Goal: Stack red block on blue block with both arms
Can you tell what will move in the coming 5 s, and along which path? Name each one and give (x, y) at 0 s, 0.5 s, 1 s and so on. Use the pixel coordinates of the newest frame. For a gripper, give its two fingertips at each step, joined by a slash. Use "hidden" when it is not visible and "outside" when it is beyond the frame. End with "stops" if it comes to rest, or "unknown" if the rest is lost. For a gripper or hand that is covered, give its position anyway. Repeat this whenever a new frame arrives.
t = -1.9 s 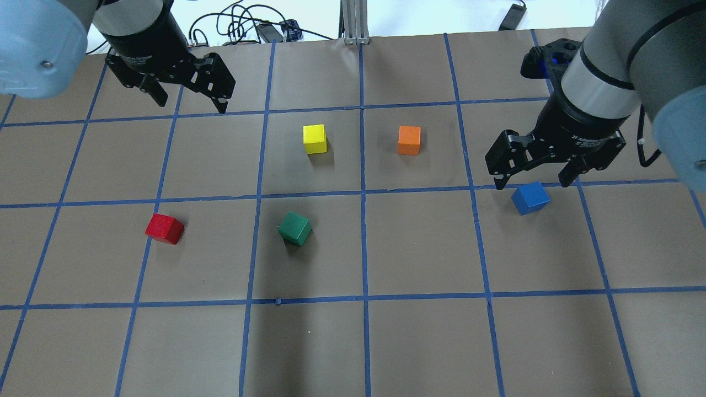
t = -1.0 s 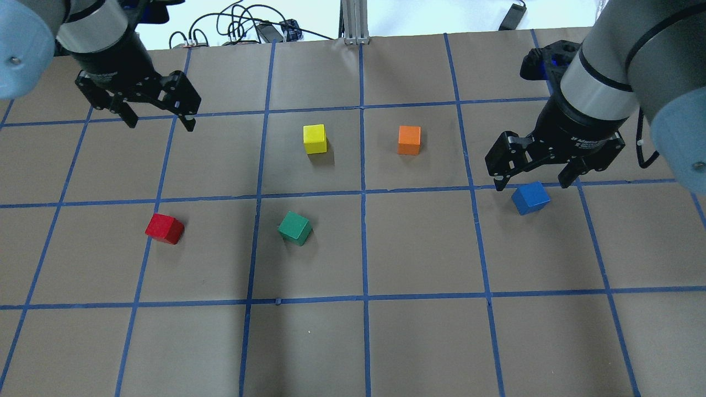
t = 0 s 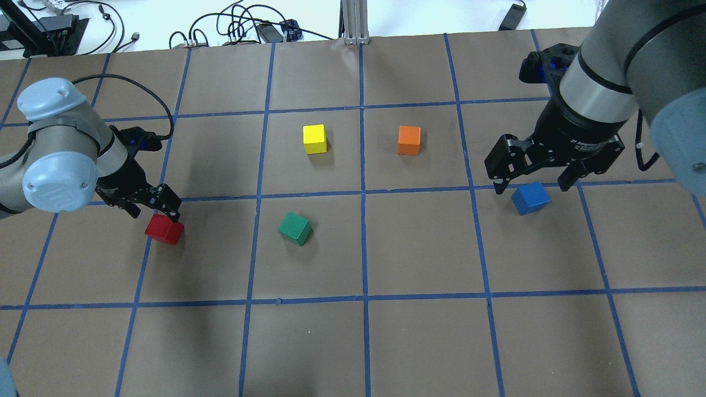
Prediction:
red block: (164, 229) (160, 229) (170, 218) (243, 187) (315, 185) (353, 189) (358, 187) stops
robot's left gripper: (140, 215)/(176, 219) (147, 225)/(173, 228) (156, 215)/(177, 217) (218, 178)/(241, 181) (314, 186)/(338, 186) (343, 189)/(365, 188) (328, 164)/(367, 161) (254, 140)/(297, 140) (182, 132)/(232, 138) (174, 114)/(226, 118) (178, 117)/(230, 122)
robot's right gripper: (499, 189)/(558, 186) (499, 189)/(558, 187) (499, 189)/(558, 187) (499, 189)/(558, 187) (499, 188)/(558, 186) (499, 189)/(559, 187) (498, 186)/(557, 184) (489, 184)/(545, 183) (460, 156)/(511, 155) (397, 140)/(441, 141) (356, 151)/(397, 152)

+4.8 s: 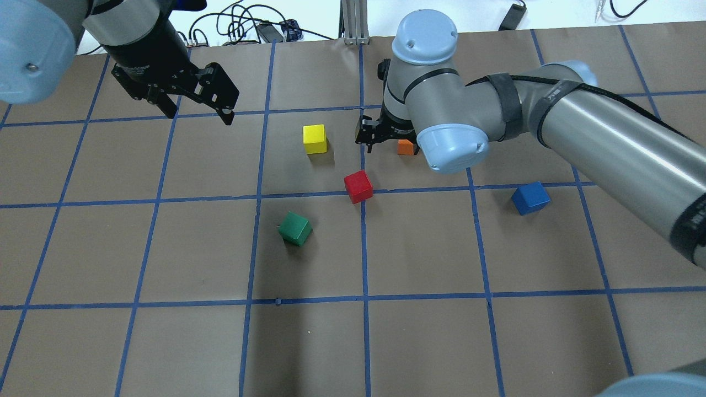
red block: (359, 186) (359, 186) (359, 186) (360, 186) (362, 186) (366, 179) (410, 160) (465, 146) (521, 167) (549, 177) (546, 182)
robot's right gripper: (372, 148)/(414, 150) (345, 159)/(385, 159) (337, 175)/(376, 172) (339, 185)/(378, 182) (344, 185)/(380, 182) (356, 179)/(378, 177) (377, 155)/(401, 154) (453, 141)/(480, 141) (517, 168)/(544, 165) (540, 176)/(564, 170) (537, 181)/(561, 174)

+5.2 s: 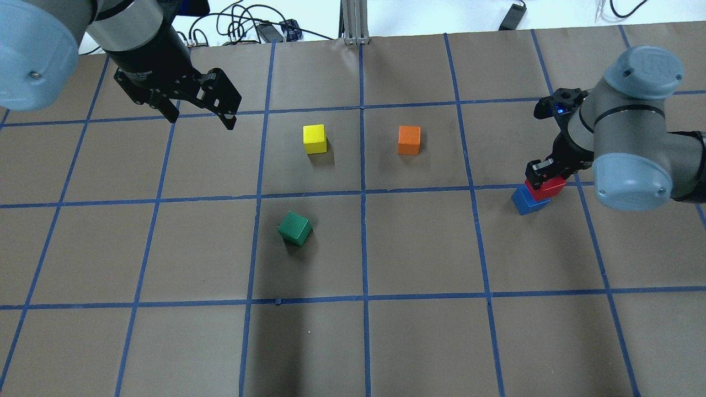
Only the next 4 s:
robot's right gripper: (536, 184)/(559, 177) (534, 185)/(558, 179) (533, 185)/(557, 178) (533, 185)/(556, 179) (533, 185)/(557, 178) (528, 184)/(567, 174) (540, 165)/(585, 155) (532, 133)/(587, 127) (480, 146)/(534, 140)

